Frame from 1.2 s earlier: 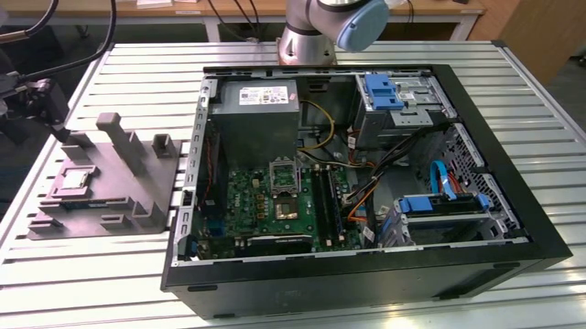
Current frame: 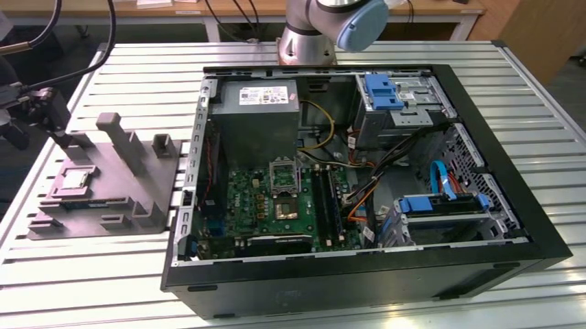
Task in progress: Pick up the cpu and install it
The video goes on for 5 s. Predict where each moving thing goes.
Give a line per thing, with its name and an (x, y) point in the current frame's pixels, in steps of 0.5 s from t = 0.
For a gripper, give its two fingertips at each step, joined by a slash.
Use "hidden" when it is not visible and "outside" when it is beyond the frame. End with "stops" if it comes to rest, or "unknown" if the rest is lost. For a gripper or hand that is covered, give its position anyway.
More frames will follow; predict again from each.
gripper: (69, 150)/(33, 152) (70, 150)/(33, 153) (70, 151)/(34, 153) (71, 151)/(34, 154) (71, 153)/(35, 156) (72, 156)/(36, 158) (74, 157)/(38, 160) stops

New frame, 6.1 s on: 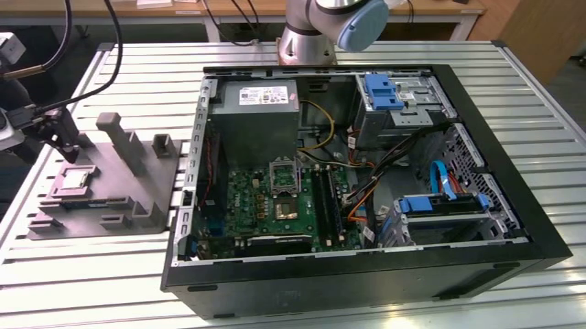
gripper: (77, 164)/(42, 167) (78, 167)/(43, 170) (79, 168)/(44, 171) (79, 168)/(44, 171) (79, 168)/(44, 171) (79, 169)/(44, 171) (81, 171)/(47, 174) (84, 174)/(50, 177) (87, 176)/(53, 178) (89, 178)/(56, 180) (91, 180)/(58, 182)

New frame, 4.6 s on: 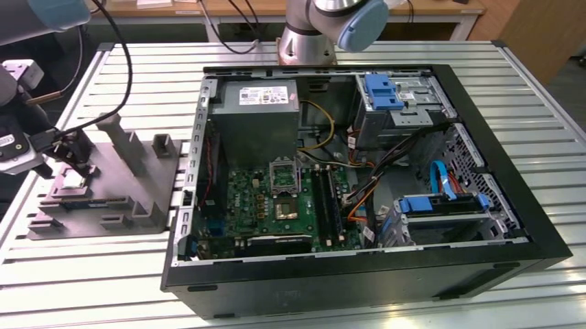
gripper: (89, 178)/(56, 180) (91, 180)/(59, 182) (93, 182)/(61, 184) (95, 183)/(63, 185) stops

